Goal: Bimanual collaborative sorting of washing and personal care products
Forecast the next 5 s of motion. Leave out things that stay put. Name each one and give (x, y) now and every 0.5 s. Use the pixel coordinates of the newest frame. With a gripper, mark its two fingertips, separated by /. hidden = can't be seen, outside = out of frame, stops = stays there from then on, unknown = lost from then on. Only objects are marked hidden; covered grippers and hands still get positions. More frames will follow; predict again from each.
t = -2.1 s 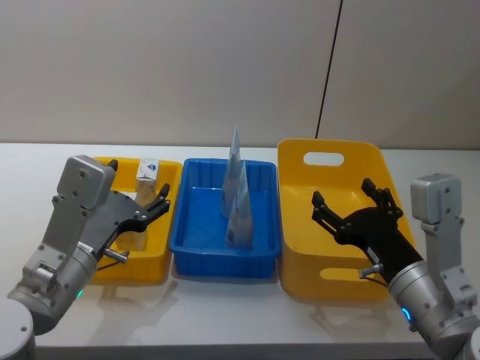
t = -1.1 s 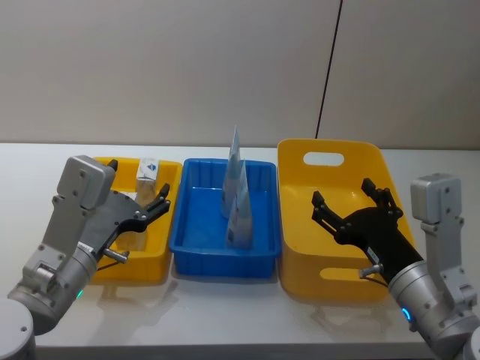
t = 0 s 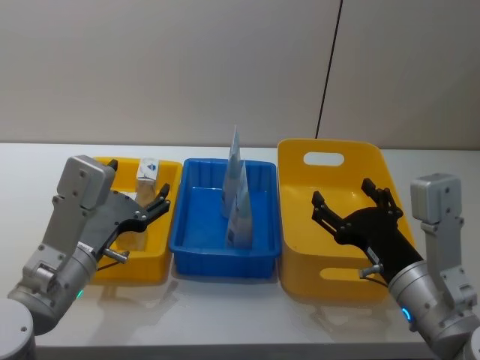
robot's left gripper: (116, 163)/(165, 187) (113, 170)/(161, 194) (107, 189)/(153, 210) (104, 203)/(148, 222) (100, 207)/(143, 225) (99, 202)/(142, 218) (96, 198)/(140, 211) (99, 201)/(143, 211) (98, 205)/(142, 215) (105, 208)/(133, 214) (109, 210)/(127, 214)

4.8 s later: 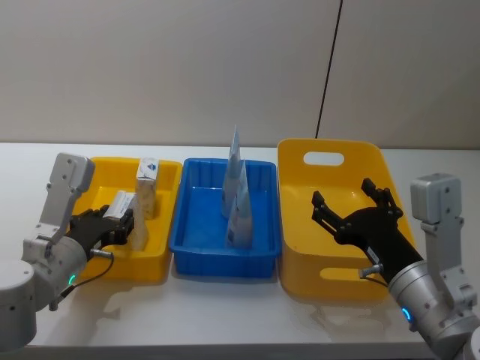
white tissue pack: (127, 220) (127, 220) (127, 202) (126, 164) (149, 150) (172, 140) (197, 148) (220, 157) (234, 172) (247, 188) (253, 197)
robot's left gripper: (109, 209)/(128, 214) (109, 209)/(127, 214) (110, 187)/(129, 194) (110, 146)/(128, 158) (125, 118)/(142, 134) (157, 115)/(171, 135) (186, 117)/(197, 140) (208, 129)/(217, 152) (221, 143)/(231, 165) (235, 161)/(244, 183) (244, 169)/(252, 192)

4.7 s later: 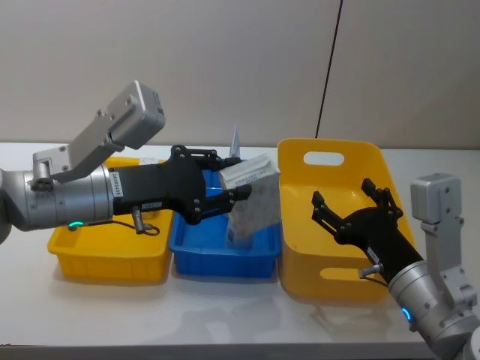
white tissue pack: (252, 195) (254, 198) (256, 201) stops
robot's left gripper: (239, 165)/(248, 188) (245, 170)/(253, 194) stops
robot's right gripper: (317, 194)/(365, 180) (317, 194)/(365, 180) (317, 194)/(365, 180) (311, 194)/(358, 176) (305, 201)/(346, 173) (317, 221)/(347, 180) (329, 229)/(351, 184) (312, 230)/(331, 184) (292, 233)/(306, 186) (273, 231)/(284, 183) (256, 234)/(266, 185)

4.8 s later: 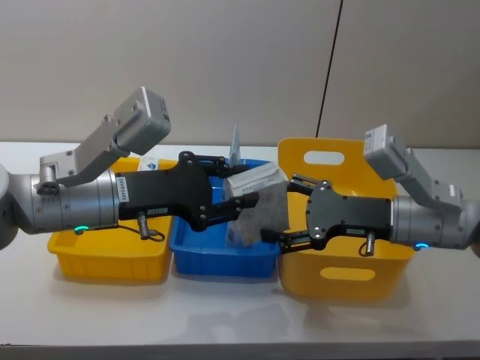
white tissue pack: (257, 203) (257, 203) (257, 203) (257, 203) (256, 203) (268, 197) (289, 189) (310, 180) (336, 172) (365, 162) (386, 167)
robot's left gripper: (247, 172)/(255, 196) (247, 172)/(255, 196) (247, 172)/(255, 196) (247, 172)/(255, 196) (247, 170)/(256, 198) (243, 159)/(260, 211) (242, 158)/(260, 212) (242, 158)/(260, 212) (242, 158)/(260, 212) (237, 160)/(255, 214) (209, 162)/(235, 209)
robot's right gripper: (261, 232)/(272, 184) (252, 237)/(261, 189) (250, 228)/(255, 199) (251, 224)/(254, 205) (250, 223)/(253, 204) (249, 220)/(253, 202) (262, 220)/(267, 202) (291, 204)/(298, 187) (326, 185)/(337, 171) (354, 177)/(368, 166) (373, 182)/(391, 174)

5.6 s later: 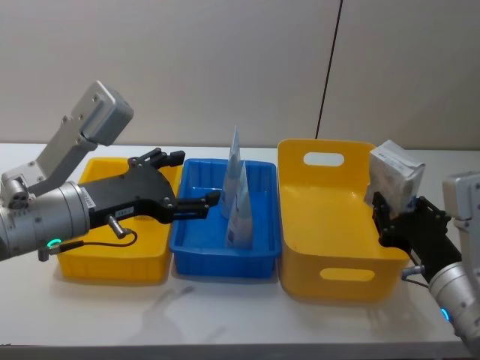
white tissue pack: (393, 177) (384, 174) (372, 177) (361, 180) (357, 217) (355, 263) (355, 263) (355, 263) hidden hidden hidden
robot's right gripper: (380, 194)/(399, 189) (371, 190)/(391, 186) (358, 194)/(377, 190) (349, 197)/(367, 193) (336, 200)/(375, 191) (331, 203)/(379, 191) (318, 204)/(365, 191) (283, 205)/(329, 189) (253, 204)/(298, 185) (238, 203)/(283, 185) (230, 201)/(273, 183)

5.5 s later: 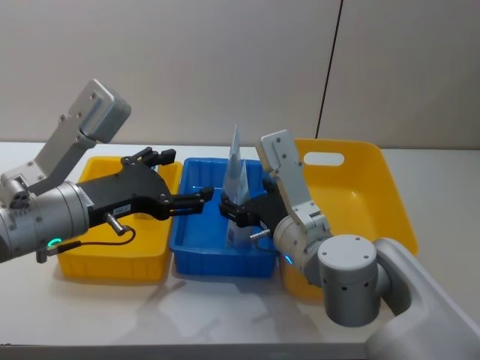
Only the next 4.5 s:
light blue refill pouch: (240, 209) (240, 208) (241, 206) (241, 202) (245, 167) (271, 138) (297, 109) (317, 117) (328, 180) (339, 244)
robot's right gripper: (223, 196)/(264, 179) (230, 190)/(252, 181) (239, 187)/(243, 185) (241, 181)/(244, 180) (249, 135)/(252, 134) (289, 71)/(292, 70) (318, 56)/(322, 55) (330, 69)/(333, 68) (343, 86)/(347, 85) (334, 95)/(360, 87)

